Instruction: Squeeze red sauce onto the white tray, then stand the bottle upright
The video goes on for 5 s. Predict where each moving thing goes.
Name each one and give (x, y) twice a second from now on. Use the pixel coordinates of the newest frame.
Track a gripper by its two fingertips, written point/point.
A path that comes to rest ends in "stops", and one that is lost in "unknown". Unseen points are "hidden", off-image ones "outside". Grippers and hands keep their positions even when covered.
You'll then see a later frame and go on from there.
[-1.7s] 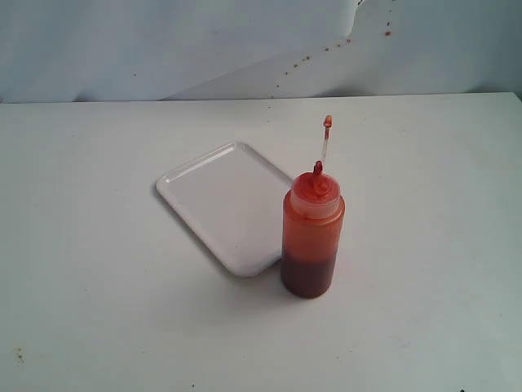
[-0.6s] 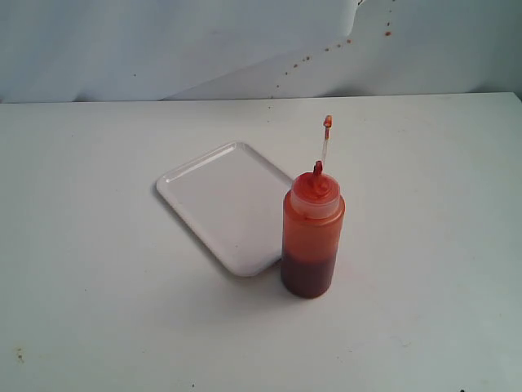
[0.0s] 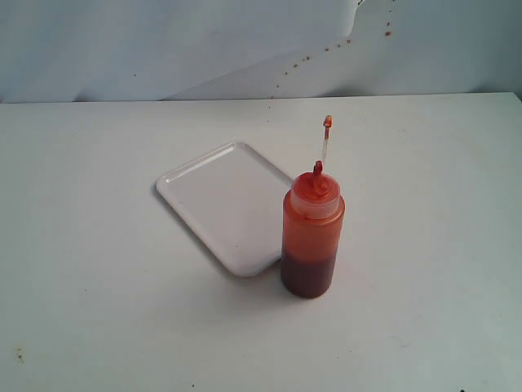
robot's left gripper: outside outside outside outside outside outside outside outside outside (177, 218)/(177, 218) (195, 226)/(199, 237)

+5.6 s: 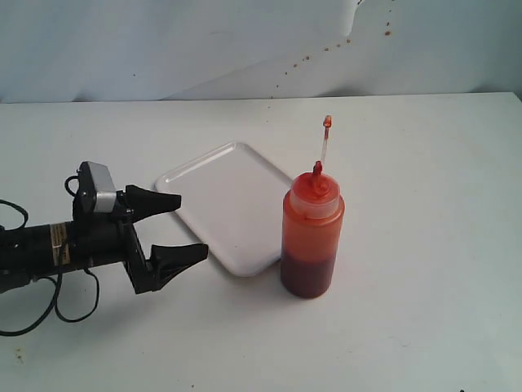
red sauce squeeze bottle: (312, 235) (312, 235) (312, 235) (312, 235) (312, 235) (310, 229) (309, 225) (311, 224) (318, 222) (329, 227) (298, 110)
robot's left gripper: (183, 202)/(210, 249) (252, 200)/(274, 261) (267, 218)/(286, 278) (283, 223)/(296, 284) (306, 224)/(325, 287) (306, 208)/(336, 262) (310, 212)/(337, 269) (319, 212)/(348, 270) (326, 226)/(344, 267) (340, 230)/(351, 278) (323, 122)/(338, 170)

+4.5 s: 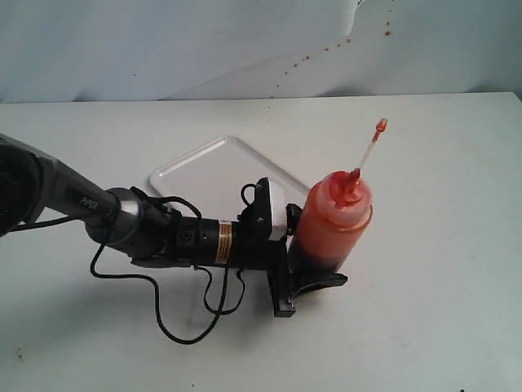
red sauce squeeze bottle: (329, 227) (298, 110) (206, 69) (194, 71) (187, 78) (180, 106) (178, 121) (176, 128) (173, 133) (173, 134) (175, 149)
robot's left gripper: (340, 230)/(351, 278) (323, 122)/(338, 170) (204, 98)/(231, 128) (168, 91)/(198, 123) (165, 91)/(193, 126) (152, 118)/(176, 154) (147, 120)/(160, 162) (140, 120)/(149, 163) (140, 120)/(148, 163) (141, 120)/(147, 163) (146, 123)/(150, 167)
robot's right gripper: outside outside outside outside outside outside outside outside (508, 191)/(508, 191) (401, 146)/(401, 146) (330, 109)/(330, 109)

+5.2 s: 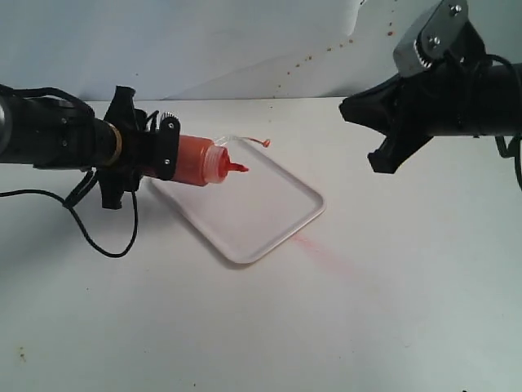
red sauce squeeze bottle: (177, 158) (173, 98) (181, 109) (190, 121) (183, 120) stops
robot's left gripper: (143, 130)/(139, 174) (128, 59)/(121, 108) (114, 61)/(97, 108) (151, 67)/(126, 112) (143, 67)/(119, 112) (144, 68)/(118, 111) (145, 68)/(118, 111) (145, 68)/(116, 110) (145, 69)/(116, 110) (145, 69)/(116, 110) (150, 68)/(121, 110)
robot's right gripper: (341, 111)/(341, 111) (335, 103)/(374, 55) (258, 148)/(285, 98) (258, 149)/(285, 99) (263, 158)/(286, 105) (300, 157)/(305, 137) (285, 134)/(294, 120) (211, 176)/(241, 122) (206, 165)/(238, 116) (193, 167)/(218, 115) (181, 156)/(210, 108)

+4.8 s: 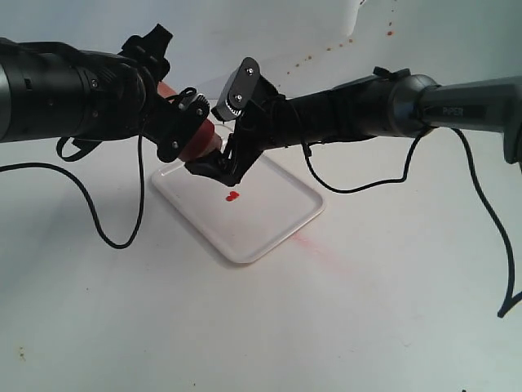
robot's right gripper: (187, 166)/(212, 115) (167, 156)/(196, 107) (165, 154)/(195, 107) (169, 147)/(191, 114) (169, 147)/(191, 114) (165, 155)/(197, 108) (163, 156)/(195, 112) (168, 152)/(188, 119) (168, 153)/(187, 121) (165, 154)/(183, 123) (159, 164)/(184, 117)

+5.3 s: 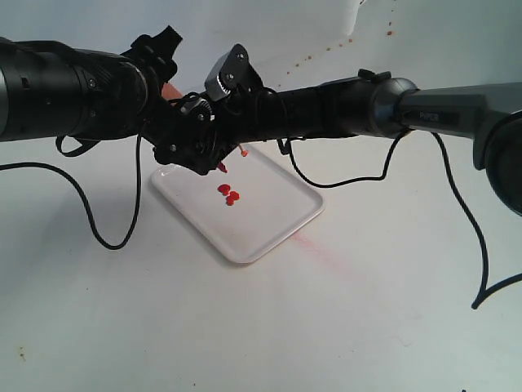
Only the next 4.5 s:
red sauce squeeze bottle: (184, 127) (184, 127) (184, 127) (185, 127) (185, 127) (186, 128) (187, 129) (189, 132) (191, 142) (194, 147)
robot's left gripper: (154, 66)/(121, 105) (154, 67)/(121, 105) (154, 66)/(121, 105) (154, 66)/(121, 105) (154, 66)/(121, 105) (155, 67)/(122, 105) (155, 68)/(122, 107) (155, 77)/(125, 118) (156, 93)/(132, 137) (157, 101)/(138, 147)
robot's right gripper: (154, 153)/(183, 108) (160, 151)/(181, 116) (171, 164)/(196, 120) (239, 119)/(267, 99) (269, 106)/(279, 108) (281, 112)/(281, 112) (345, 127)/(345, 127) (424, 71)/(424, 71) outside outside

